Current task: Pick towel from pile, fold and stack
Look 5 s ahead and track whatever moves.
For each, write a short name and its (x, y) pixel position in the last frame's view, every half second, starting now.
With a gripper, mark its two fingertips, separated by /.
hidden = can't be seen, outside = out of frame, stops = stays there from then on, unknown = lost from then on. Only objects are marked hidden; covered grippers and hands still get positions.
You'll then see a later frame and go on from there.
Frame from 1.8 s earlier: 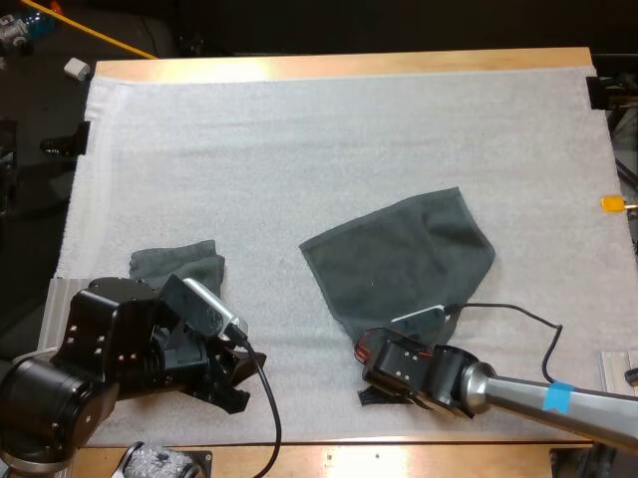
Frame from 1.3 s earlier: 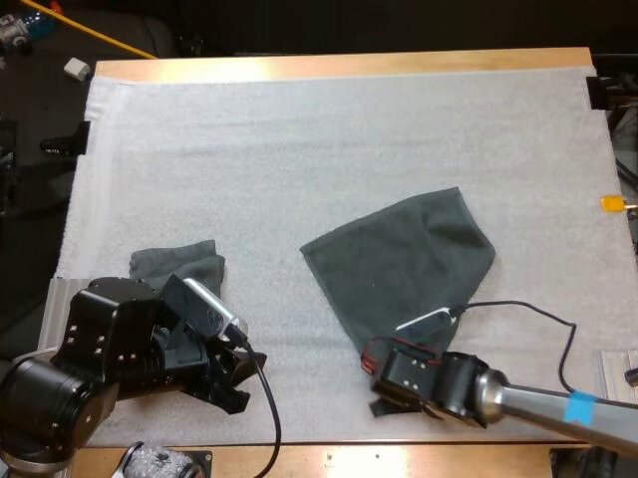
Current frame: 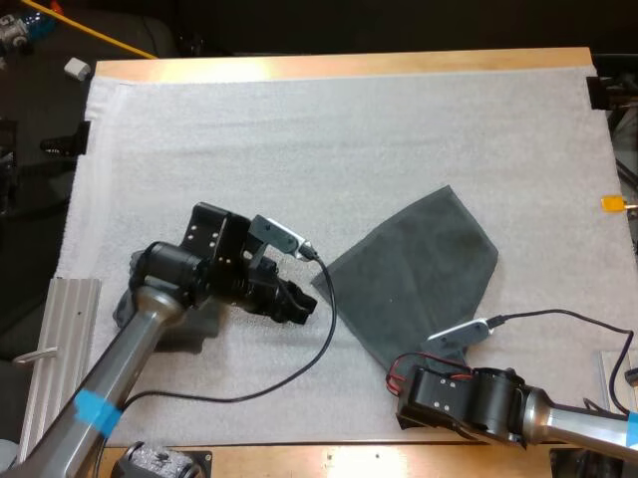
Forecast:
dark gray towel: (411, 286) (411, 286) (411, 286) (411, 286) (409, 284) (407, 282) (399, 286) (367, 319) (358, 333) (375, 306) (384, 278)
left gripper: (316, 303)/(304, 319) (326, 295)/(318, 303) (339, 297)/(326, 297) (344, 297)/(335, 300) (340, 294)/(334, 298) (335, 291)/(330, 295) (323, 294)/(319, 299) (294, 323)/(290, 329) (293, 317)/(290, 322) (307, 262)/(304, 267) (314, 223)/(311, 229)
right gripper: (398, 417)/(402, 426) (397, 416)/(401, 425) (395, 415)/(399, 425) (395, 415)/(399, 425) (402, 411)/(406, 420) (412, 405)/(415, 414) (421, 396)/(425, 405) (417, 382)/(421, 391) (406, 355)/(410, 365) (416, 295)/(418, 301) (428, 237)/(429, 244)

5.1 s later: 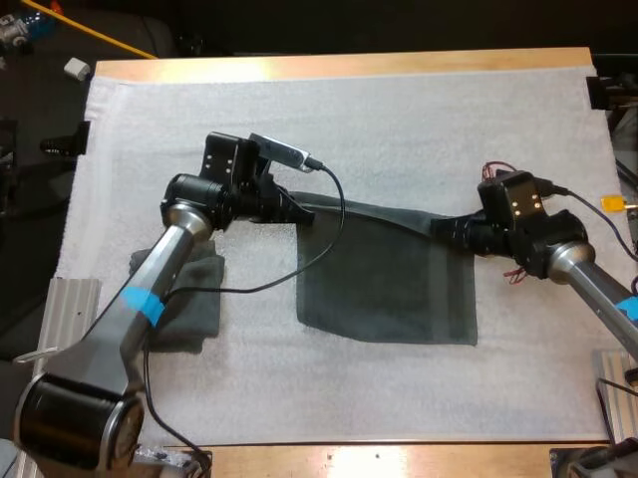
dark gray towel: (386, 273) (389, 265) (390, 258) stops
left gripper: (315, 215)/(312, 221) (314, 203)/(311, 209) (308, 192)/(308, 207) (293, 209)/(291, 229) (273, 253)/(269, 281) (262, 300)/(256, 332) (263, 327)/(259, 356) (266, 327)/(260, 356) (269, 327)/(262, 356) (282, 325)/(273, 348) (303, 320)/(292, 337)
right gripper: (431, 225)/(432, 232) (438, 210)/(439, 217) (447, 206)/(456, 217) (469, 229)/(483, 242) (502, 270)/(515, 288) (516, 318)/(528, 338) (498, 344)/(511, 363) (482, 328)/(488, 348) (466, 311)/(466, 333) (460, 306)/(458, 325) (460, 307)/(460, 321)

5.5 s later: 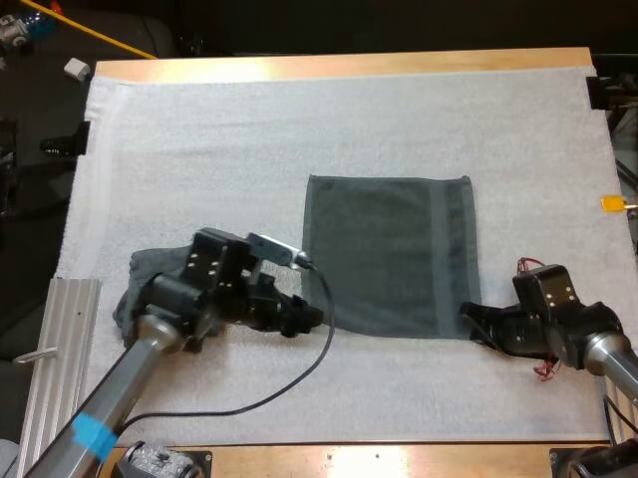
dark gray towel: (390, 257) (390, 257) (390, 257) (390, 259) (390, 267) (389, 283) (388, 288) (385, 271) stops
left gripper: (323, 316)/(311, 325) (329, 317)/(318, 325) (334, 318)/(326, 325) (338, 321)/(331, 327) (334, 335)/(328, 341) (333, 356)/(329, 362) (334, 325)/(330, 333) (319, 277)/(316, 282) (318, 266)/(315, 272) (321, 261)/(315, 266) (331, 256)/(314, 259)
right gripper: (461, 309)/(463, 318) (461, 309)/(463, 318) (461, 309)/(463, 318) (462, 310)/(464, 319) (467, 316)/(469, 325) (471, 328)/(473, 337) (465, 305)/(462, 319) (457, 256)/(458, 264) (461, 236)/(462, 243) (457, 226)/(460, 238) (442, 216)/(452, 241)

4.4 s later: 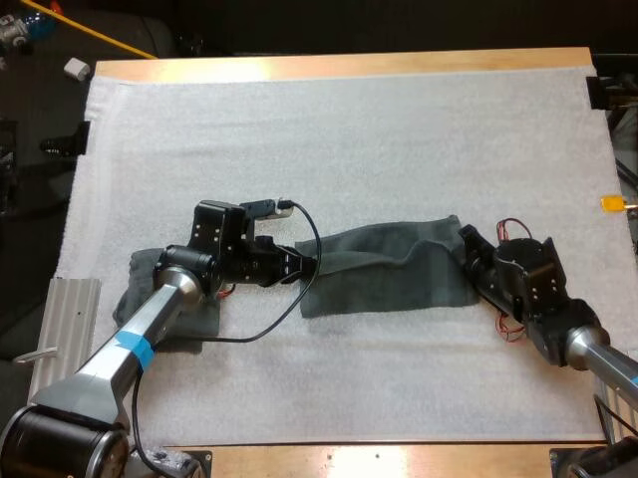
dark gray towel: (387, 269) (387, 269) (387, 269) (387, 269) (387, 269) (387, 269) (387, 269) (387, 269) (387, 269) (391, 269) (411, 277)
left gripper: (318, 263)/(315, 269) (333, 255)/(316, 257) (321, 261)/(305, 266) (300, 291)/(280, 311) (281, 332)/(255, 370) (273, 346)/(248, 391) stops
right gripper: (461, 230)/(462, 238) (443, 212)/(453, 237) (438, 230)/(452, 255) (448, 244)/(461, 268) (466, 265)/(473, 286) (473, 271)/(473, 288) (482, 264)/(489, 277) (478, 265)/(492, 275) (458, 266)/(474, 275) (437, 267)/(452, 276) (446, 277)/(457, 285)

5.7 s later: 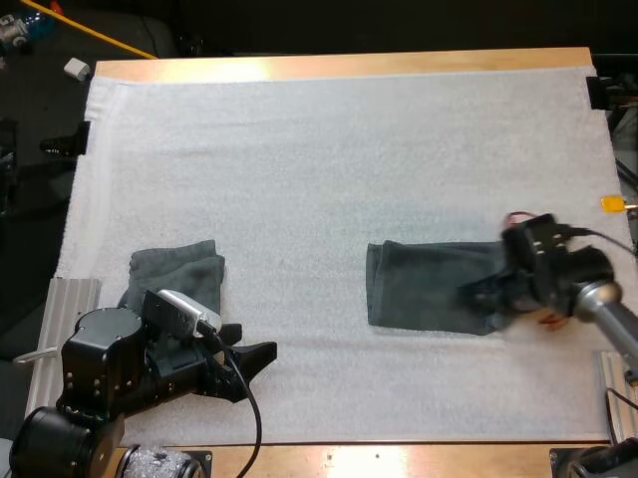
dark gray towel: (439, 287) (420, 287) (413, 287) stops
left gripper: (277, 349)/(248, 392) (278, 349)/(248, 393) (278, 350)/(248, 393) (278, 350)/(248, 393) (278, 350)/(248, 394) (278, 350)/(248, 394) (281, 344)/(252, 385) (288, 331)/(260, 363) (308, 301)/(283, 320) (358, 290)/(335, 299) (378, 295)/(361, 298)
right gripper: (459, 292)/(463, 299) (411, 284)/(413, 292) (379, 290)/(385, 298) (357, 306)/(370, 313) (368, 315)/(384, 325) (401, 318)/(417, 335) (434, 326)/(451, 348) (469, 339)/(483, 368) (485, 346)/(497, 377) (486, 347)/(498, 377) (488, 351)/(499, 381)

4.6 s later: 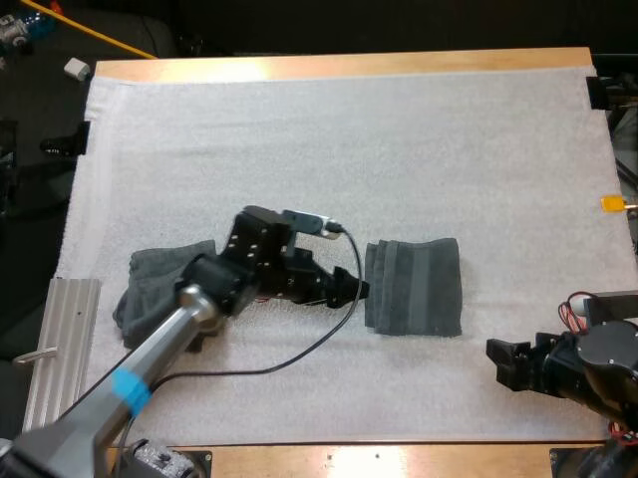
dark gray towel: (413, 287) (413, 287) (413, 287) (416, 287) (388, 279) (361, 271) (307, 267) (216, 269) (191, 270) (191, 273) (193, 275)
left gripper: (369, 290)/(347, 297) (381, 296)/(365, 298) (387, 293)/(376, 297) (411, 298)/(401, 300) (393, 287)/(385, 291) (375, 276)/(369, 281) (330, 269)/(326, 275) (246, 266)/(243, 272) (217, 270)/(214, 277) (207, 270)/(204, 278) (198, 270)/(196, 279)
right gripper: (486, 347)/(498, 377) (488, 352)/(499, 381) (488, 351)/(499, 381) (488, 351)/(499, 381) (488, 351)/(499, 381) (488, 351)/(499, 381) (488, 352)/(499, 382) (488, 352)/(499, 383) (488, 354)/(499, 384) (482, 355)/(497, 385) (476, 355)/(495, 386)

